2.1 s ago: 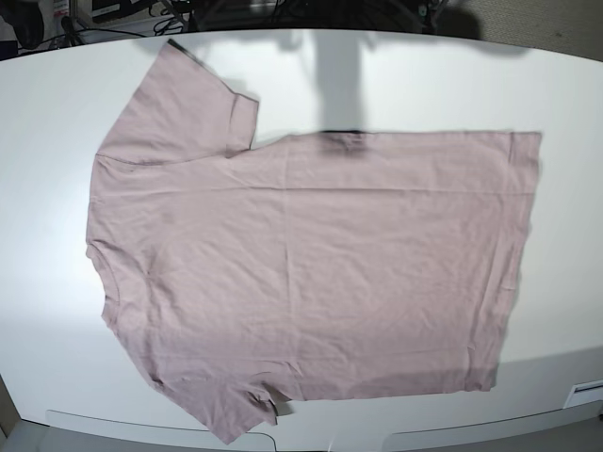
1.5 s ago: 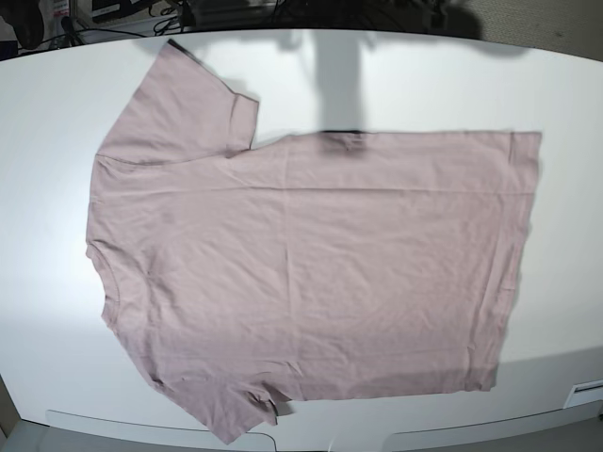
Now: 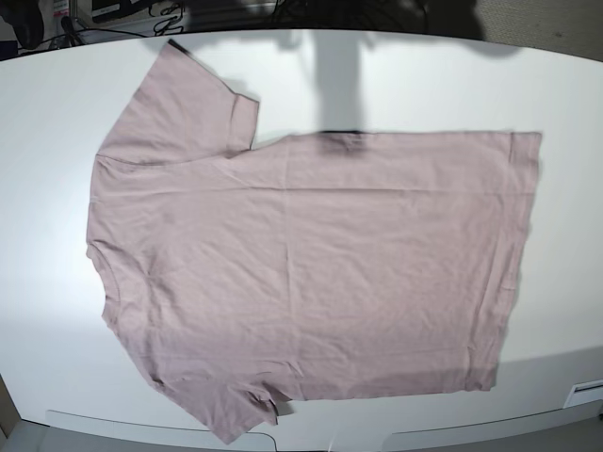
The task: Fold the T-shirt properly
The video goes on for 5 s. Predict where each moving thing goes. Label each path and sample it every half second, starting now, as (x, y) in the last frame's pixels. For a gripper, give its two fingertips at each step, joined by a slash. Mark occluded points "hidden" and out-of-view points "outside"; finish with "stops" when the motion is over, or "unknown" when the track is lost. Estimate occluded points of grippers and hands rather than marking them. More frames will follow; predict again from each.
robot's left gripper: outside (487, 35)/(472, 21) (515, 100)/(503, 79) (510, 123)/(504, 103) (518, 150)/(512, 130) (516, 128)/(515, 127) stops
robot's right gripper: outside outside/(162, 10) (163, 44)/(146, 61) (153, 47)/(137, 63) (150, 51)/(132, 66) (148, 52)/(131, 68) (133, 75)/(115, 103) (132, 74)/(121, 102) (172, 89)/(164, 116) (178, 90)/(172, 119) (176, 96)/(175, 97)

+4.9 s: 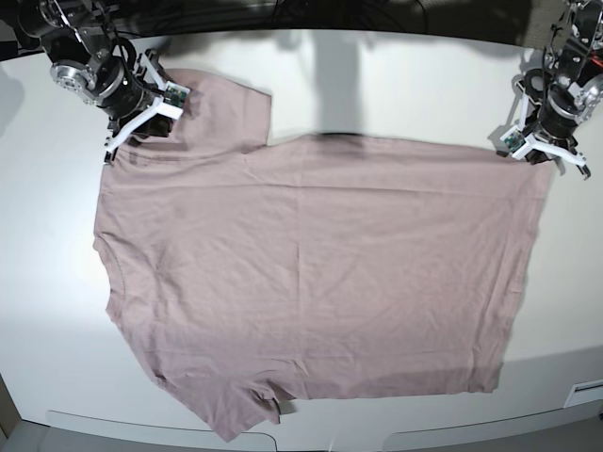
pink T-shirt: (304, 255) (299, 238) (290, 219) (287, 229) (286, 236) (289, 244) (294, 253) stops
robot's left gripper: (519, 127)/(518, 126) (504, 114)/(503, 114) (482, 63)/(481, 62) (506, 115)/(505, 114) (519, 167)/(518, 166) (518, 196)/(517, 195) (517, 215)/(516, 214) (534, 228)/(523, 220) (572, 232)/(555, 223) (495, 220)/(495, 220) (487, 192)/(487, 192)
robot's right gripper: (176, 96)/(175, 99) (165, 95)/(164, 96) (141, 46)/(140, 47) (117, 100)/(116, 101) (120, 165)/(120, 166) (121, 210)/(120, 211) (121, 236)/(121, 237) (122, 244)/(121, 244) (111, 247)/(105, 251) (163, 236)/(162, 236) (163, 206)/(162, 207)

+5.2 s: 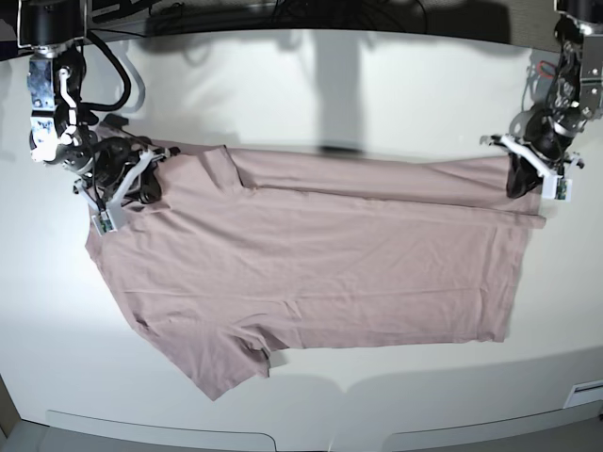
pink T-shirt: (294, 248) (299, 216) (296, 169) (298, 154) stops
robot's left gripper: (497, 174)/(497, 174) (495, 119)/(495, 119) (506, 81)/(506, 81) (509, 70)/(508, 70) (534, 125)/(534, 125) (551, 197)/(533, 191) (553, 231)/(539, 230) (540, 236)/(528, 238) (503, 236)/(498, 236) stops
robot's right gripper: (158, 192)/(158, 192) (163, 145)/(162, 145) (148, 92)/(148, 92) (145, 96)/(145, 97) (142, 146)/(142, 146) (154, 191)/(135, 200) (155, 191)/(136, 199) (155, 190)/(136, 198) (154, 194)/(135, 203) (135, 271)/(115, 278) (166, 301)/(149, 306)

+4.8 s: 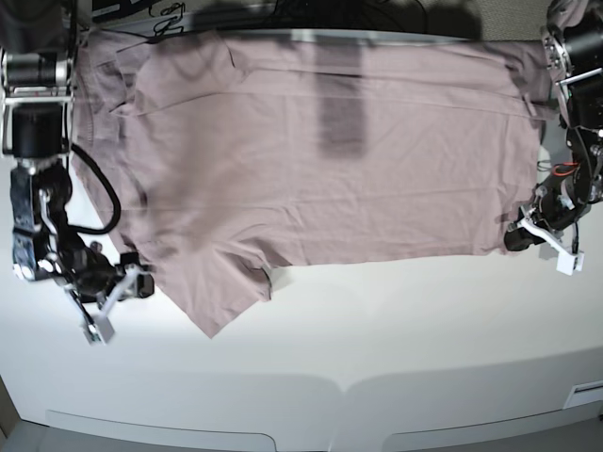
pink T-shirt: (298, 154) (298, 154) (298, 154) (299, 154) (299, 154) (299, 154) (292, 167) (294, 171) (293, 148) (293, 129) (294, 122)
robot's left gripper: (500, 236)/(500, 236) (500, 237)/(500, 237) (500, 237)/(500, 237) (500, 238)/(500, 238) (500, 238)/(500, 238) (501, 239)/(500, 239) (506, 252)/(506, 252) (508, 252)/(508, 252) (525, 203)/(524, 203) (521, 162)/(521, 161) (521, 147)/(521, 146)
robot's right gripper: (155, 293)/(138, 298) (175, 305)/(155, 311) (176, 290)/(156, 298) (173, 282)/(153, 290) (186, 261)/(173, 265) (176, 266)/(175, 266) (154, 302)/(153, 302) (131, 294)/(130, 294) (87, 220)/(86, 221) (98, 151)/(97, 152) (105, 134)/(104, 134)

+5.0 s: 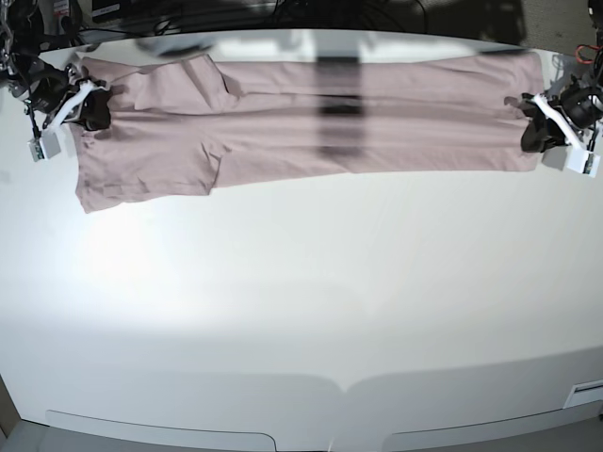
pink T-shirt: (294, 122) (294, 122) (294, 122) (294, 122) (294, 122) (295, 122) (319, 123) (355, 124) (342, 124) (321, 124) (313, 123)
robot's left gripper: (521, 147)/(521, 146) (534, 143)/(510, 132) (572, 161)/(550, 155) (556, 122)/(538, 119) (538, 115)/(525, 118) (518, 112)/(509, 114) (536, 124)/(534, 124) (588, 146)/(587, 146) (483, 139)/(481, 139) (377, 132)/(375, 131) (351, 165)/(324, 150)
robot's right gripper: (105, 134)/(104, 134) (108, 137)/(89, 143) (126, 160)/(106, 169) (148, 147)/(128, 156) (148, 149)/(128, 158) (148, 152)/(129, 161) (153, 151)/(133, 160) (243, 116)/(223, 134) (257, 135)/(235, 153) stops

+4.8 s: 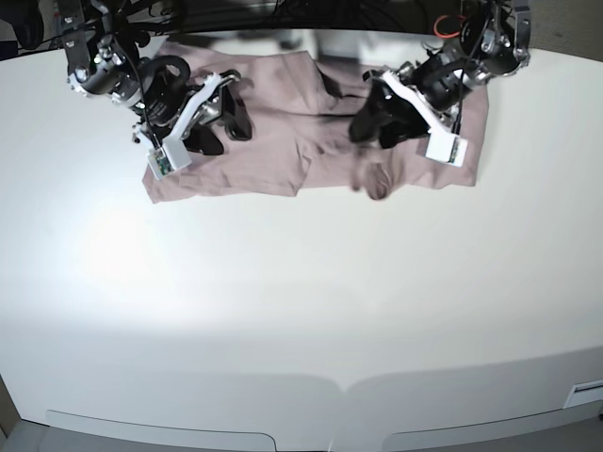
pink T-shirt: (314, 123) (313, 123) (312, 123) (312, 123) (314, 123) (301, 133) (288, 143) (300, 149) (347, 148) (378, 148) (386, 148)
robot's left gripper: (363, 143)/(346, 134) (354, 174)/(327, 157) (473, 183)/(445, 173) (506, 179)/(478, 171) (506, 179)/(478, 171) (504, 175)/(476, 168) (507, 168)/(478, 160) (502, 168)/(473, 157) (524, 162)/(498, 147) (534, 158)/(510, 142) (534, 158)/(510, 142)
robot's right gripper: (257, 136)/(235, 154) (259, 139)/(236, 157) (162, 155)/(141, 165) (149, 155)/(133, 157) (188, 139)/(173, 142) (209, 134)/(208, 134) (144, 170)/(143, 171) (262, 181)/(260, 182) (379, 183)/(376, 184) (475, 174)/(445, 197) (490, 160)/(465, 193)

